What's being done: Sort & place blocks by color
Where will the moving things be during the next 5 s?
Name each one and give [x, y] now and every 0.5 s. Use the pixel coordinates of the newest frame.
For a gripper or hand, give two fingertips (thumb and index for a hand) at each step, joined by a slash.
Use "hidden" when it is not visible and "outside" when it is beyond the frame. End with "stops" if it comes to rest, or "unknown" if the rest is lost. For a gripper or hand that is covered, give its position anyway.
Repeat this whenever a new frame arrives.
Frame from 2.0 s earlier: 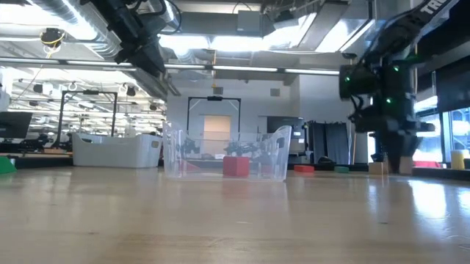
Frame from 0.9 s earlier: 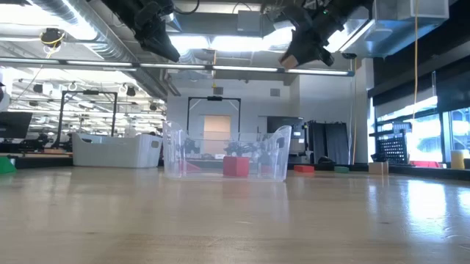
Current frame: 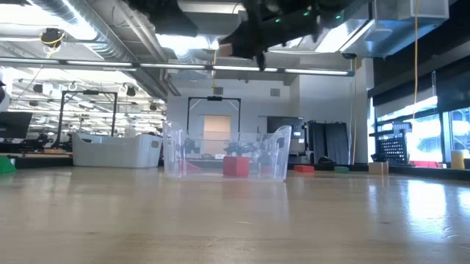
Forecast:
plain wooden block: [227, 50] [178, 51] [153, 85] [145, 110] [147, 119] hidden hidden hidden hidden hidden hidden
robot's left gripper: [196, 34]/[197, 30] [184, 21]/[185, 19] [151, 9]/[154, 6] [147, 17]/[149, 14] [147, 16]/[150, 14] [147, 16]/[150, 14] [144, 23]/[146, 21] [126, 43]/[129, 41] [87, 71]/[91, 68] [62, 74]/[66, 69] [65, 75]/[70, 71]
robot's right gripper: [217, 48]/[219, 52] [171, 52]/[173, 55] [142, 72]/[144, 75] [141, 111]/[144, 112] [146, 118]/[149, 119] [144, 117]/[148, 117] [146, 96]/[151, 98] [179, 44]/[183, 47] [226, 46]/[228, 50] [239, 56]/[241, 60] [251, 68]/[252, 69]

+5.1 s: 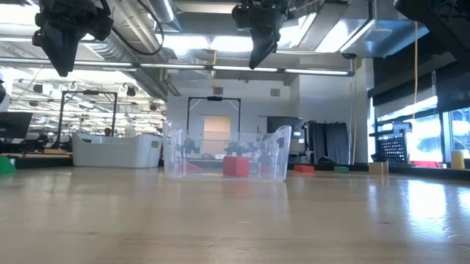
red rectangular block: [304, 169] [304, 169] [304, 169] [304, 169] [304, 169] [304, 169] [304, 169] [303, 169] [302, 166] [299, 160] [273, 126]
robot's right gripper: [251, 69]/[252, 69] [255, 72]/[257, 73] [269, 80]/[275, 84] [282, 110]/[291, 112] [285, 139]/[294, 140] [300, 150]/[309, 150] [298, 163]/[308, 163] [297, 172]/[307, 171] [301, 176]/[308, 176] [294, 163]/[299, 162] [274, 124]/[278, 124]

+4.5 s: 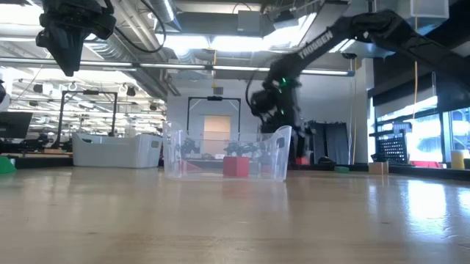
red rectangular block: [299, 160] [273, 126] [247, 100] [231, 111] [245, 153] [256, 172] stops
robot's left gripper: [72, 75]/[76, 71] [72, 75]/[76, 71] [74, 76]/[78, 73] [74, 76]/[78, 72] [74, 76]/[78, 72] [73, 75]/[77, 71] [113, 69]/[113, 64] [127, 80]/[128, 76] [135, 82]/[135, 78] [117, 83]/[119, 76] [59, 81]/[70, 78]
robot's right gripper: [294, 163]/[299, 162] [274, 124]/[278, 124] [247, 96]/[249, 102] [230, 113]/[233, 119] [242, 145]/[245, 151] [228, 127]/[233, 135] [227, 87]/[231, 94] [267, 54]/[269, 62] [290, 23]/[295, 30] [318, 54]/[326, 60] [318, 77]/[324, 84]

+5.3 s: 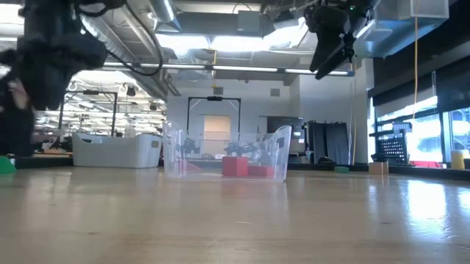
green triangular block: [3, 165] [3, 165] [3, 165] [3, 165] [3, 165] [3, 165] [3, 165] [23, 166] [43, 167] [47, 167] [47, 167]
hand on the left: outside [61, 130]/[60, 135] [148, 99]/[153, 104] [231, 105]/[235, 109] [303, 110]/[307, 114] [363, 114]/[368, 117] [424, 118]/[429, 120] [444, 120]/[448, 123] [464, 123]/[466, 125] outside outside
hand on the right: outside outside [188, 123]/[192, 126] [231, 122]/[234, 125] outside outside outside outside outside outside outside
robot's left gripper: [44, 111]/[55, 110] [17, 142]/[27, 144] [37, 155]/[41, 158] [38, 146]/[34, 151] outside outside outside [50, 157]/[42, 164] [55, 135]/[52, 139] [28, 127]/[42, 132] [44, 129]/[64, 132]
robot's right gripper: [310, 72]/[316, 79] [306, 69]/[312, 77] [299, 64]/[306, 73] [299, 64]/[306, 73] [299, 64]/[306, 73] [299, 64]/[305, 73] [299, 64]/[305, 73] [299, 64]/[305, 73] [299, 64]/[305, 73] [302, 55]/[301, 67] [303, 51]/[301, 64]

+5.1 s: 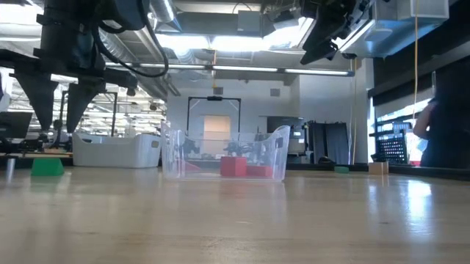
green triangular block: [47, 167] [47, 167] [47, 167] [47, 167] [50, 167] [51, 167] [54, 167] [60, 157] [67, 140] [73, 123] hidden
hand on the right: outside outside outside [402, 128]/[399, 131] [402, 129]/[398, 132] [390, 128]/[386, 131] [365, 126]/[360, 129] [326, 121]/[321, 125] [281, 114]/[277, 118] [237, 106]/[232, 112] [228, 94]/[232, 98]
robot's left gripper: [46, 129]/[66, 132] [31, 127]/[53, 131] [31, 126]/[62, 130] [23, 136]/[60, 142] [24, 173]/[61, 175] [26, 173]/[62, 175] [37, 170]/[59, 172] [39, 168]/[57, 172] [43, 169]/[60, 173] [61, 144]/[72, 149] [29, 54]/[24, 50]

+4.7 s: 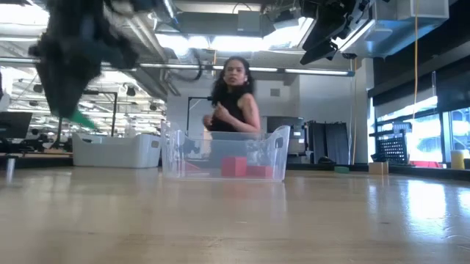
hand on the left: [208, 116]/[211, 120] [198, 116]/[202, 120] [200, 115]/[204, 118] [212, 113]/[217, 116] [212, 108]/[217, 112] [205, 108]/[209, 112] [206, 101]/[212, 106] [214, 85]/[225, 91] [220, 85]/[228, 96] [220, 87]/[230, 99] [218, 104]/[225, 108]
hand on the right: [219, 103]/[214, 109] [235, 88]/[243, 90] [249, 87]/[260, 85] [264, 81]/[273, 77] [263, 78]/[269, 75] [254, 77]/[259, 72] [237, 79]/[232, 79] [231, 87]/[217, 84] [231, 86]/[220, 88] [230, 86]/[219, 90] [236, 78]/[231, 82]
robot's left gripper: [58, 118]/[64, 121] outside outside outside outside outside outside outside outside [51, 23]/[55, 10] [64, 28]/[68, 16]
robot's right gripper: [303, 51]/[301, 64] [302, 50]/[301, 64] [301, 50]/[299, 63] [297, 47]/[296, 61] [297, 47]/[296, 61] [297, 47]/[297, 61] [297, 47]/[297, 61] [304, 72]/[318, 81] [319, 118]/[336, 121] [328, 157]/[346, 157] [331, 176]/[349, 176]

